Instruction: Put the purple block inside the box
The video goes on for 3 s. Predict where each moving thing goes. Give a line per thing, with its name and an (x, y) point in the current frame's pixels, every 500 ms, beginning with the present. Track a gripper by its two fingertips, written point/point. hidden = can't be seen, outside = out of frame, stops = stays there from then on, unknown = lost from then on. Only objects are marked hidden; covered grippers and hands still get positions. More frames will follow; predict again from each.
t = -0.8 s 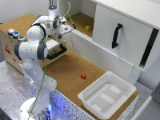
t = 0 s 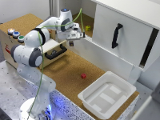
small dark purple block: (72, 44) (79, 53) (89, 64) (100, 76) (106, 85) hidden hidden
gripper: (74, 41)/(70, 41) (81, 50)/(77, 49) (90, 59)/(87, 58) (102, 73)/(99, 72) (110, 84)/(107, 83) (112, 90)/(109, 88) (113, 91)/(109, 89)

